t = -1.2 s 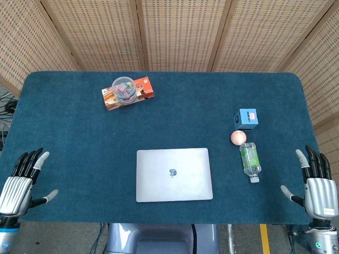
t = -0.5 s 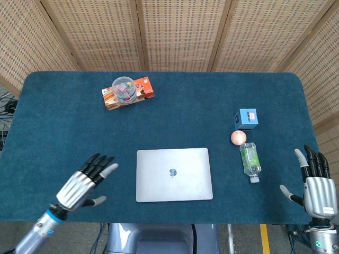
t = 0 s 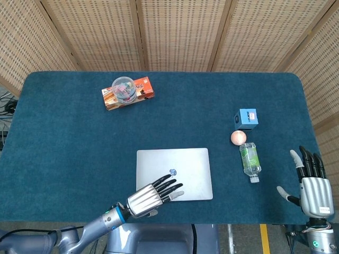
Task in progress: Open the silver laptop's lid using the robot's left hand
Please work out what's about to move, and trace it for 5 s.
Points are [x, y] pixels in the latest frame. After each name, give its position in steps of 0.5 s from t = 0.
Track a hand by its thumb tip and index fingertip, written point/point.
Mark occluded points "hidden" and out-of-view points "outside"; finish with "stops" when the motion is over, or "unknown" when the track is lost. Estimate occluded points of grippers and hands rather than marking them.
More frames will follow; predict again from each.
silver laptop: [174, 175] [174, 175] [174, 175] [174, 175] [174, 175] [175, 167] [171, 157] [169, 150] stops
left robot hand: [157, 213]/[183, 193] [168, 207]/[196, 190] [175, 204]/[203, 188] [179, 202]/[206, 186] [180, 200]/[207, 184] [178, 193]/[204, 180] [174, 178]/[198, 162] [171, 163]/[191, 142] [170, 160]/[190, 138] [169, 158]/[190, 138] [169, 157]/[189, 136]
right robot hand: [278, 187]/[291, 151] [279, 187]/[292, 150] [280, 187]/[294, 150] [280, 186]/[295, 150] [281, 186]/[296, 149] [281, 186]/[296, 149] [279, 187]/[294, 149] [268, 189]/[275, 152] [246, 188]/[237, 160] [226, 188]/[209, 168] [213, 189]/[197, 173]

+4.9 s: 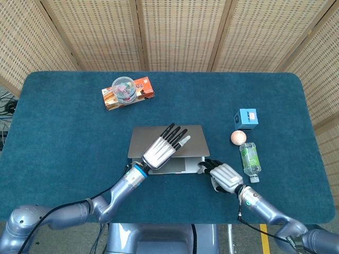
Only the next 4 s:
silver laptop: [168, 150] [168, 150] [168, 149] [168, 146] [168, 138] [168, 135] stops
left robot hand: [169, 158]/[190, 137] [168, 151]/[188, 130] [165, 140]/[186, 120] [161, 121]/[180, 102] [157, 106]/[174, 85] [151, 98]/[165, 74] [147, 95]/[161, 66] [122, 101]/[126, 63] [85, 113]/[75, 69]
right robot hand: [215, 189]/[199, 172] [212, 190]/[196, 174] [212, 190]/[197, 175] [212, 190]/[197, 174] [212, 190]/[197, 174] [212, 190]/[197, 174] [215, 185]/[199, 167] [235, 171]/[227, 143] [258, 161]/[265, 122]

